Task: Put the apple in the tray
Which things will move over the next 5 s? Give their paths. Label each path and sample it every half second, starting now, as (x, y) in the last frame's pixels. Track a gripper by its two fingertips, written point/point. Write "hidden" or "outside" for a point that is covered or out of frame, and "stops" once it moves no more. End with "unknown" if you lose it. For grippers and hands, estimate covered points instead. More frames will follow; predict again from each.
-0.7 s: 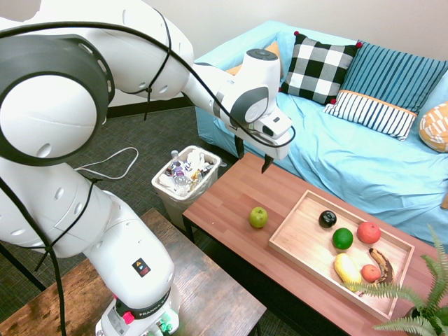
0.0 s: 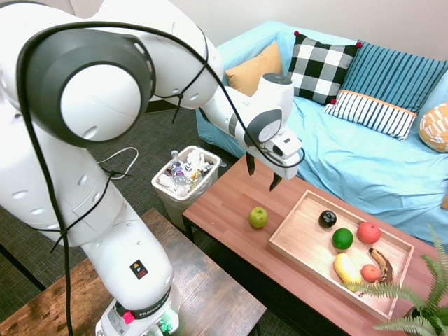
green apple: (258, 218) (258, 218) (258, 218) (258, 218) (258, 218) (258, 218) (262, 213) (284, 210) (308, 219) (316, 233) (316, 242)
gripper: (272, 187)/(254, 173) (270, 209)/(254, 194) (271, 214)/(257, 198) (271, 217)/(257, 202) (269, 221)/(256, 206) (265, 222)/(253, 207) (264, 222)/(254, 209) (289, 207)/(278, 194) (322, 232)/(311, 215) (328, 244)/(318, 227) (321, 250)/(311, 234)

